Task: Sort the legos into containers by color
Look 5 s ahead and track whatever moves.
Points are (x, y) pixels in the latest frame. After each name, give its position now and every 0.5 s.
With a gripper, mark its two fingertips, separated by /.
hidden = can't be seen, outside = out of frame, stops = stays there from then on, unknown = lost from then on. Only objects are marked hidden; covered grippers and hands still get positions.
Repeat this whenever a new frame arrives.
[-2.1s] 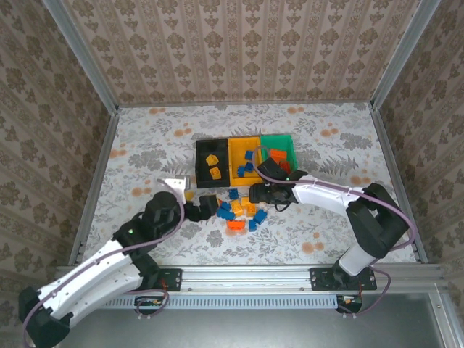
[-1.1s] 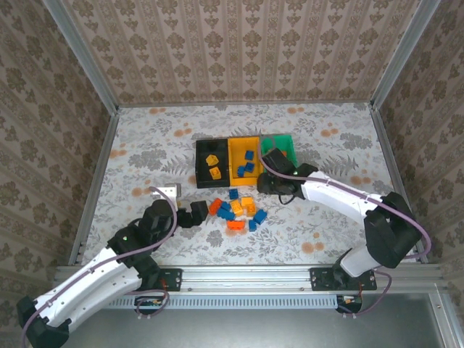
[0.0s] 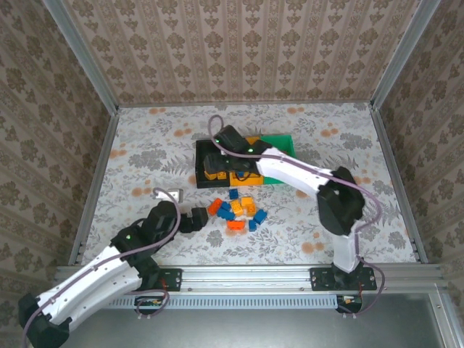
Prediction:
long orange lego brick: (236, 225) (236, 225) hidden hidden (239, 228) (239, 228) hidden hidden (233, 187) hidden hidden
robot's left gripper: (180, 211)/(203, 210) (206, 209)/(226, 212) (228, 212)/(246, 221) (239, 225)/(252, 232) (230, 223)/(248, 235) (231, 220)/(245, 236) (234, 228)/(242, 238) (237, 231)/(240, 236) (230, 195)/(235, 198) (271, 153)/(276, 155) (275, 142)/(292, 149)
robot's right gripper: (210, 165)/(229, 162) (249, 183)/(268, 182) (259, 185)/(278, 185) (269, 179)/(288, 180) (270, 181)/(290, 182) (273, 180)/(293, 182) (275, 179)/(294, 181) (276, 178)/(296, 180) (278, 177)/(298, 180) (288, 182)/(308, 186) (290, 186)/(310, 190)

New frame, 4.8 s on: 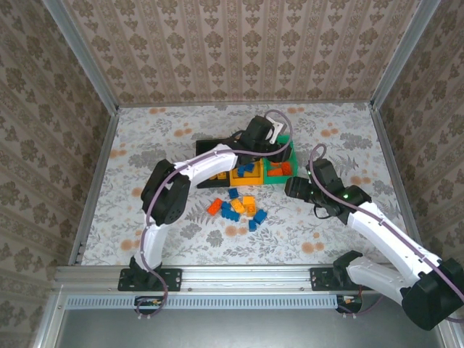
small yellow lego brick: (250, 209) (250, 209) hidden hidden (252, 203) hidden hidden hidden (218, 157) stops
robot's left gripper: (277, 147)/(288, 151) (258, 139)/(279, 148) (209, 193)/(232, 201) (193, 198)/(217, 201) (191, 199)/(216, 202) (186, 201)/(211, 203) (181, 203)/(205, 204) (176, 207)/(200, 207) stops
robot's right gripper: (290, 185)/(310, 190) (278, 193)/(298, 195) (255, 210)/(275, 206) (253, 210)/(270, 206) (263, 202)/(283, 200) (248, 205)/(264, 201) (248, 200)/(255, 198) (207, 162)/(214, 160) (205, 162)/(222, 158) (249, 200)/(268, 195) (254, 210)/(273, 208)

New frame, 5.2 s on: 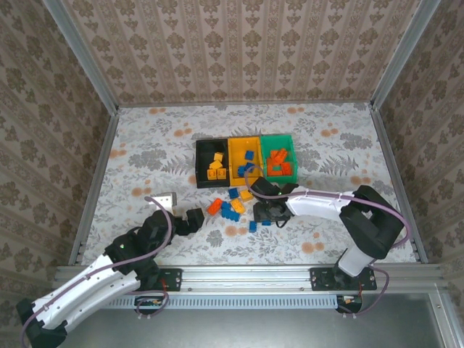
blue lego brick: (265, 220) (273, 219) hidden hidden (250, 166) (250, 166) (250, 166) (250, 166) (250, 165) hidden (249, 164)
small blue lego brick: (252, 227) (253, 228) (253, 228) (253, 228) hidden hidden hidden hidden hidden (252, 149) (252, 149)
robot's left gripper: (175, 211)/(199, 209) (175, 212)/(199, 210) (180, 215)/(204, 214) (195, 209)/(219, 213) (242, 214)/(259, 227) (251, 222)/(259, 230) (252, 223)/(256, 226) (246, 163)/(251, 164) (243, 147)/(253, 149) (234, 156)/(254, 161) (224, 205)/(243, 212)
robot's right gripper: (260, 215)/(277, 214) (267, 211)/(275, 210) (242, 162)/(250, 161) (242, 160)/(260, 160) (278, 171)/(299, 174) (286, 171)/(306, 175) (286, 170)/(306, 174) (287, 174)/(307, 178) stops

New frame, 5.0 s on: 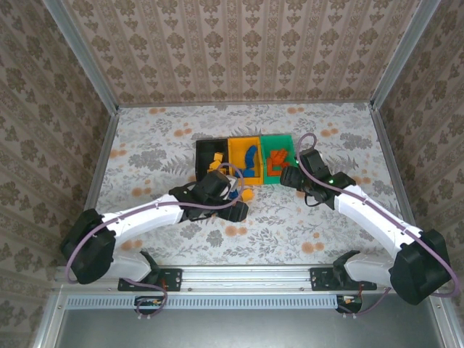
long blue lego brick: hidden hidden (238, 202) (242, 153) hidden (238, 157) (238, 157) (238, 157) (238, 157) hidden hidden
long yellow lego brick: hidden (240, 205) (241, 205) (241, 205) (241, 205) (241, 205) hidden hidden (243, 212) (213, 176) hidden
robot's left gripper: (223, 204)/(243, 211) (229, 210)/(238, 213) (227, 201)/(232, 203) (238, 148)/(242, 149) (238, 150)/(250, 151) (222, 148)/(245, 151) (191, 189)/(215, 190) (182, 196)/(205, 194) (179, 198)/(203, 197) (176, 208)/(199, 206) (173, 211)/(197, 208)
robot's right gripper: (287, 175)/(307, 180) (287, 176)/(307, 181) (287, 176)/(307, 181) (288, 177)/(308, 182) (288, 177)/(308, 182) (268, 188)/(289, 189) (237, 206)/(255, 200) (236, 210)/(249, 203) (241, 217)/(248, 213) (212, 183)/(219, 180) (204, 171)/(215, 167)

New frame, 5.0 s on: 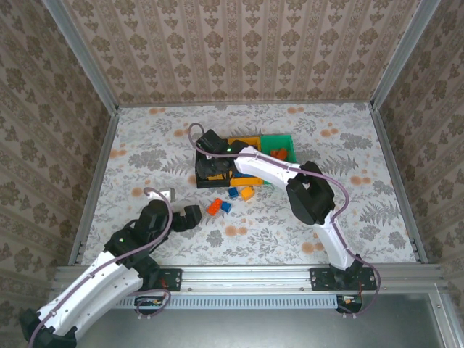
long orange lego brick: (215, 206) (215, 206) hidden hidden hidden hidden hidden (269, 156) (278, 163) (283, 167) (283, 167)
robot's left gripper: (173, 211)/(197, 208) (180, 211)/(203, 210) (199, 207)/(218, 209) (203, 208)/(221, 213) (209, 205)/(220, 210) (206, 214)/(212, 217) (230, 184)/(236, 187) (265, 157)/(270, 159) (274, 145)/(288, 150) (261, 149)/(283, 155) (205, 184)/(229, 188)
robot's right gripper: (203, 171)/(215, 167) (208, 175)/(225, 169) (248, 182)/(266, 180) (252, 177)/(271, 176) (255, 176)/(274, 175) (263, 172)/(282, 173) (285, 179)/(304, 182) (293, 183)/(313, 187) (293, 186)/(312, 191) (284, 188)/(303, 191) (243, 202)/(261, 198)

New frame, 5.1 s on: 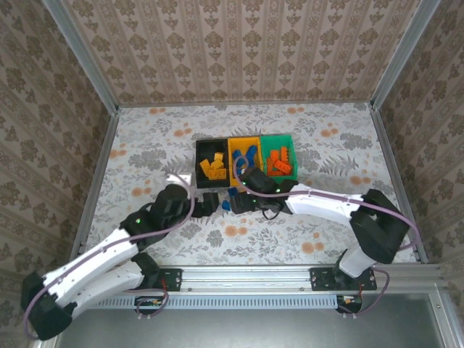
small blue lego brick: (227, 205) hidden hidden hidden hidden (236, 152) (236, 152) (236, 152) (236, 152) hidden hidden
robot's left gripper: (191, 193)/(215, 194) (172, 208)/(197, 205) (171, 208)/(196, 205) (170, 209)/(195, 206) (173, 208)/(198, 205) (175, 209)/(199, 205) (174, 208)/(198, 205) (174, 210)/(198, 206) stops
robot's right gripper: (235, 204)/(252, 199) (222, 205)/(235, 201) (219, 206)/(227, 203) (220, 198)/(228, 195) (237, 157)/(246, 156) (237, 161)/(254, 159) (244, 196)/(263, 193) (241, 196)/(260, 193) (246, 191)/(256, 189) (223, 175)/(233, 172) (202, 163)/(215, 160)

